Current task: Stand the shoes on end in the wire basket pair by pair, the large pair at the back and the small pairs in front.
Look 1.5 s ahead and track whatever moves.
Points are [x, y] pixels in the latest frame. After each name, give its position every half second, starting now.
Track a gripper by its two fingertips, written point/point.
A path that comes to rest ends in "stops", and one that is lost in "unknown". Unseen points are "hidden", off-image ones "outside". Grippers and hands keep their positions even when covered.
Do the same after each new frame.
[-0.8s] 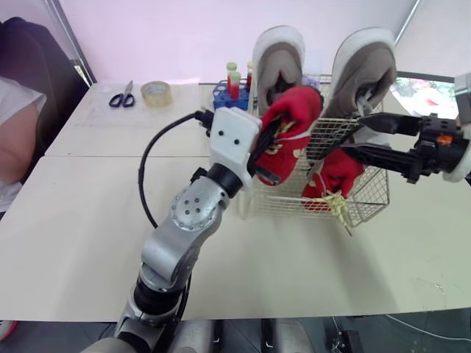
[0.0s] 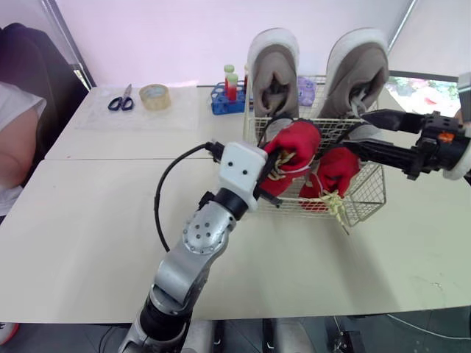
small red shoe: [289, 158] [272, 163] [255, 167] [265, 176]
small red shoe: [330, 179] [341, 183] [353, 186] [357, 187]
left gripper: [274, 146]/[280, 151] [241, 146]/[260, 161] [208, 146]/[239, 172] [220, 161]/[251, 185]
right gripper: [361, 115]/[341, 143] [357, 118]/[339, 145] [353, 121]/[336, 146] [351, 120]/[335, 145]

